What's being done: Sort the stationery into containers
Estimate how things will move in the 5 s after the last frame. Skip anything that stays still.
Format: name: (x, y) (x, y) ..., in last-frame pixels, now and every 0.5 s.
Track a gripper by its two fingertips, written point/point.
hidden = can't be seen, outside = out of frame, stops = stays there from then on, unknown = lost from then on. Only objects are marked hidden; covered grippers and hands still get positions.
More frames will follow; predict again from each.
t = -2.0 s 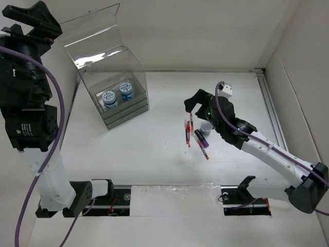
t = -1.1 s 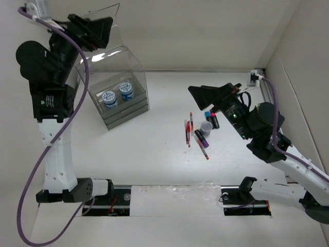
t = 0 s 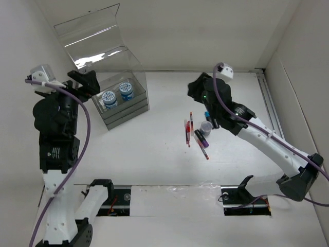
small translucent jar: (206, 128) (206, 128) (205, 128) (199, 122) (164, 95) (123, 88) (123, 91) hidden hidden hidden (126, 94)
blue jar with patterned lid: (126, 91) (126, 91) (126, 91) (126, 91) (126, 91) (127, 91) (127, 90) (127, 86) stops
left gripper: (95, 71)/(95, 75) (104, 92)/(105, 96) (110, 100)/(110, 104) (113, 103)/(113, 107) (114, 103)/(114, 107) (115, 102)/(114, 107) (114, 102)/(114, 107) (114, 102)/(114, 107) (113, 102)/(113, 107) (107, 89)/(107, 93) (100, 76)/(101, 79)
right gripper: (188, 84)/(188, 94) (196, 113)/(206, 120) (198, 121)/(209, 127) (193, 117)/(204, 123) (160, 91)/(171, 98) (119, 82)/(130, 90) (118, 86)/(129, 93) (119, 91)/(130, 97) (120, 96)/(135, 98) (140, 105)/(150, 107) (161, 114)/(164, 116)

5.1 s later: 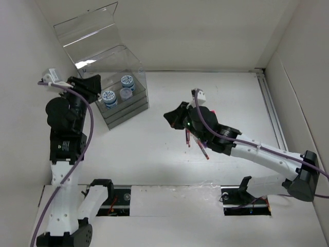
left gripper: (100, 75)/(100, 78) (88, 42)/(89, 45) (76, 10)/(78, 14) (79, 7)/(81, 11) (83, 10)/(85, 13) (86, 13)/(88, 17) (84, 15)/(87, 20) (87, 21)/(90, 26) (91, 29)/(93, 32) (66, 17)/(68, 20) (51, 25)/(53, 27)
right gripper: (163, 115)/(166, 117) (169, 127)/(171, 128) (173, 134)/(175, 136) (172, 136)/(174, 138) stops

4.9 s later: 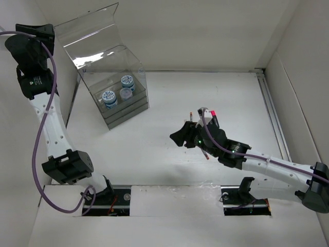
clear organizer lid: (90, 33) (90, 33) (90, 34) (89, 32) (89, 33) (89, 33) (90, 33) (94, 38) (108, 73) (110, 78) (110, 78)
left gripper: (51, 24)/(53, 26) (53, 26)/(54, 28) (54, 27)/(55, 29) (61, 34)/(63, 35) (56, 29)/(57, 31) (44, 21)/(46, 23) (52, 18)/(54, 20) (58, 28)/(61, 29) (68, 42)/(70, 44) (75, 72)/(77, 74) (79, 94)/(81, 96)

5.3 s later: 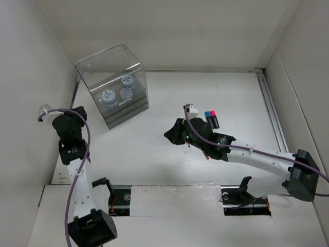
left gripper: (81, 106)/(83, 108) (79, 91)/(81, 92) (75, 70)/(77, 72) (79, 44)/(82, 46) (108, 24)/(111, 27) (140, 78)/(143, 80) (143, 115)/(145, 116) (137, 112)/(139, 113) (129, 112)/(132, 113) (123, 114)/(125, 114) (124, 111)/(126, 112)
right gripper: (164, 134)/(166, 136) (157, 122)/(159, 124) (151, 106)/(152, 108) (151, 94)/(153, 97) (154, 80)/(157, 85) (172, 94)/(175, 97) (186, 113)/(187, 115) (182, 116)/(184, 118) (178, 118)/(180, 120) (176, 120)/(178, 122) (175, 122)/(177, 124)

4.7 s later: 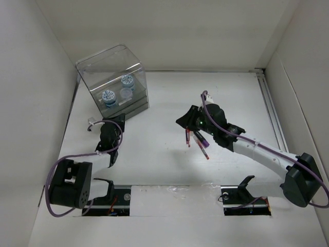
left gripper: (123, 113)/(125, 114) (124, 110)/(126, 110) (124, 112)/(126, 112) (126, 118)/(129, 118) (123, 107)/(125, 107) (122, 103)/(124, 103) (123, 104)/(125, 104) (124, 111)/(126, 112) (119, 106)/(123, 109) (120, 107)/(124, 109) (123, 111)/(125, 111)

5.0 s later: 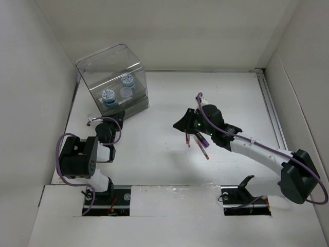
smoky plastic organizer drawer: (121, 103) (123, 105) (125, 111) stops
left gripper: (122, 110)/(125, 111) (125, 116)/(127, 116) (126, 121)/(128, 121) (125, 122)/(130, 122) (122, 121)/(133, 120) (125, 116)/(132, 116) (127, 112)/(137, 114) (131, 113)/(141, 115) stops
right gripper: (173, 125)/(174, 127) (173, 125)/(174, 127) (173, 125)/(174, 127) (171, 125)/(175, 128) (170, 124)/(180, 129) (173, 121)/(184, 127) (200, 115)/(210, 124) (207, 110)/(219, 122) (205, 114)/(217, 124) (202, 118)/(210, 124) (201, 116)/(209, 121)

